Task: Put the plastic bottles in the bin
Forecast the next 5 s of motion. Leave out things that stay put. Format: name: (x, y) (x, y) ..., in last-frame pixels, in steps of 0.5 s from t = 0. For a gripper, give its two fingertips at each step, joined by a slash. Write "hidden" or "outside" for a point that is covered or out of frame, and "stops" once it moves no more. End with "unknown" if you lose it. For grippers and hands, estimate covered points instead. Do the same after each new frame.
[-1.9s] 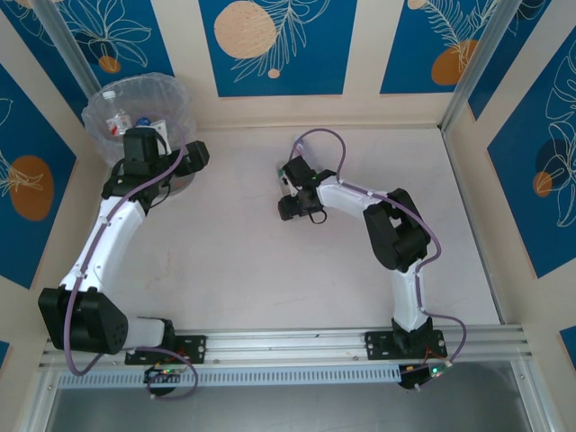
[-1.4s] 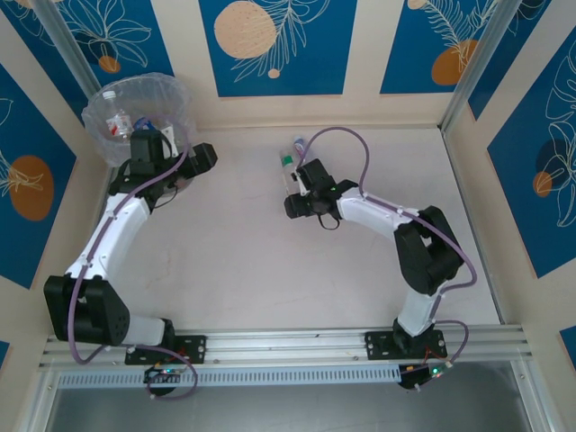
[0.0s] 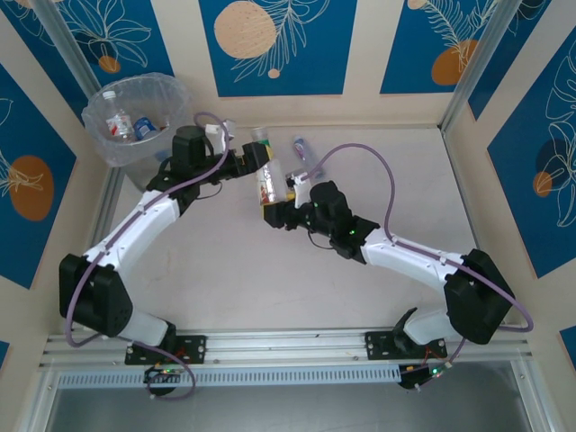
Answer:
clear bottle with green label: (268, 172) (267, 174) (265, 175) (262, 175) (257, 175) (248, 171) (221, 140) (186, 113) (150, 86) (140, 97) (130, 107)
robot's left gripper: (253, 161)/(272, 154) (262, 168)/(284, 166) (259, 153)/(278, 153) (254, 151)/(271, 149) (252, 146)/(262, 144) (239, 139)/(250, 137) (205, 101)/(217, 98) (165, 70)/(176, 65) (117, 49)/(130, 43) (90, 44)/(106, 40) (100, 76)/(116, 75)
robot's right gripper: (265, 205)/(279, 199) (263, 208)/(278, 201) (264, 211)/(278, 202) (264, 213)/(278, 203) (264, 214)/(278, 204) (269, 208)/(294, 193) (301, 194)/(328, 192) (318, 194)/(345, 201) (319, 194)/(345, 202) (318, 196)/(344, 205) (319, 201)/(345, 210)

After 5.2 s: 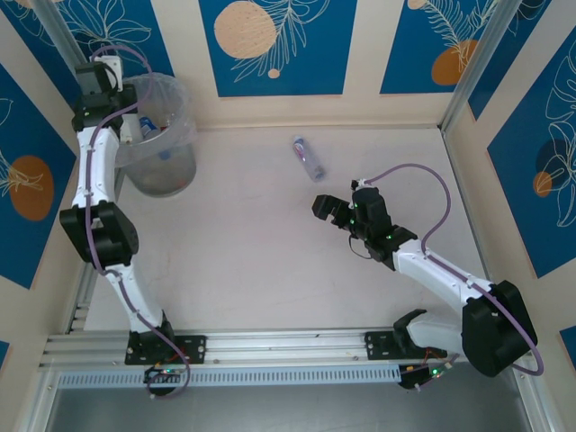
clear bottle with green label: (126, 111) (134, 108) (143, 103) stops
small bottle with pink label: (309, 158) (309, 158) (309, 158) (309, 158) (309, 158) (309, 158) (309, 158) (308, 159) (304, 160) (287, 161) (269, 163)
robot's left gripper: (112, 92)/(127, 92) (114, 102)/(135, 102) (111, 90)/(143, 85) (115, 82)/(147, 74) (125, 89)/(156, 81) (160, 115)/(189, 106) (160, 149)/(188, 137) (158, 153)/(187, 141) (166, 164)/(193, 152) (212, 167)/(229, 155) (250, 158)/(261, 149)
robot's right gripper: (319, 201)/(345, 210) (319, 202)/(345, 211) (320, 204)/(346, 212) (323, 194)/(350, 201) (317, 184)/(344, 186) (310, 167)/(335, 166) (306, 166)/(327, 165) (303, 175)/(323, 172) (303, 183)/(318, 180) (288, 184)/(301, 180) (267, 193)/(278, 187)

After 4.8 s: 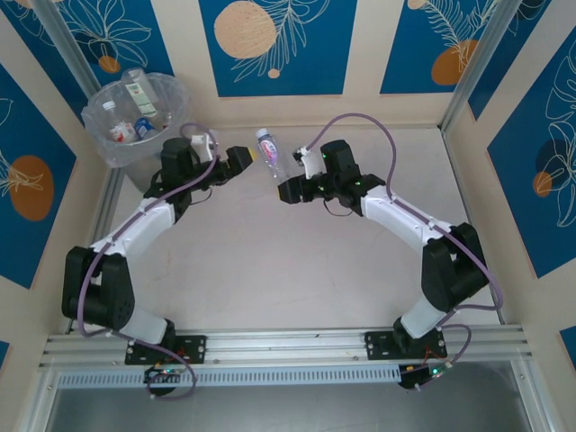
small bottle with pink label: (275, 161) (260, 165) (257, 161) (253, 158) (228, 139) (199, 125) (171, 117) (142, 109) (142, 120) stops
robot's left gripper: (242, 166)/(256, 156) (255, 151)/(263, 144) (257, 146)/(263, 142) (252, 139)/(260, 137) (232, 130)/(242, 127) (172, 77)/(184, 71) (129, 65)/(146, 57) (130, 87)/(149, 77) (121, 103)/(147, 85) (119, 109)/(147, 91) (160, 146)/(192, 139)
robot's right gripper: (277, 191)/(289, 186) (261, 196)/(270, 189) (260, 196)/(273, 187) (282, 188)/(302, 176) (329, 180)/(358, 182) (337, 183)/(366, 188) (337, 186)/(366, 192) (337, 186)/(366, 192) (335, 189)/(364, 195) (337, 188)/(366, 194) (352, 183)/(381, 192)

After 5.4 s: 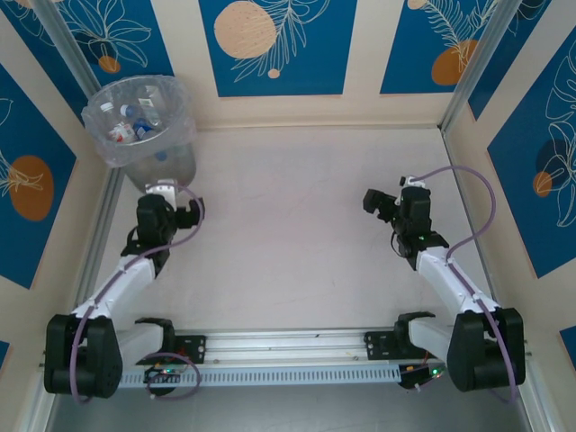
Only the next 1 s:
robot's left gripper: (163, 202)/(196, 199) (173, 211)/(203, 213) (164, 209)/(195, 208)

